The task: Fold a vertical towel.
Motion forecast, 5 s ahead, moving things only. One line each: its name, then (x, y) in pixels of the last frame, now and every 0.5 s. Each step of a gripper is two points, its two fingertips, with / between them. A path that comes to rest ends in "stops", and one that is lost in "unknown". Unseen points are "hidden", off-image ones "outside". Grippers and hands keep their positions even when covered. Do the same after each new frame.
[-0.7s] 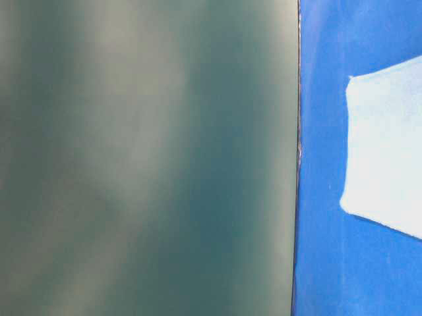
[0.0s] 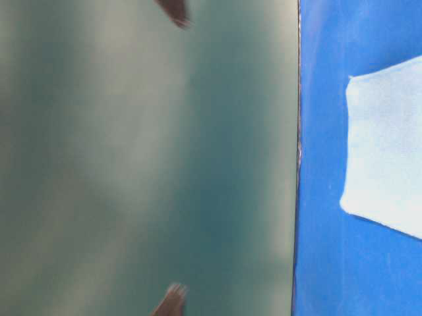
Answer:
light blue towel: (386, 147) (386, 147) (386, 147) (386, 147) (379, 147) (361, 146) (348, 147) (334, 148) (363, 148) (390, 146) (395, 146)
robot's left gripper: (176, 297)/(175, 299) (287, 219)/(300, 204) (330, 201)/(346, 184) (358, 205)/(364, 200) (345, 205)/(350, 202) (305, 205)/(309, 202) (281, 195)/(284, 191) (250, 206)/(252, 203) (303, 232)/(307, 234) (409, 233)/(418, 236) (410, 229)/outside
robot's right gripper: (189, 22)/(189, 25) (318, 83)/(299, 72) (363, 102)/(339, 89) (363, 98)/(353, 94) (338, 103)/(330, 99) (310, 102)/(303, 97) (294, 98)/(288, 92) (249, 101)/(243, 97) (306, 62)/(297, 66) (415, 63)/(399, 68) outside/(405, 71)

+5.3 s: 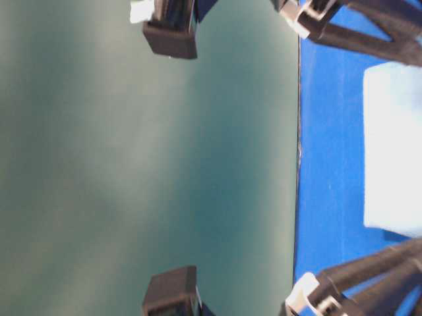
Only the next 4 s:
robot's left gripper: outside (386, 265)/(412, 288) (139, 313)/outside outside outside outside stops
robot's right gripper: outside/(416, 66) (400, 15)/(359, 58) outside/(147, 29) outside outside outside outside stops

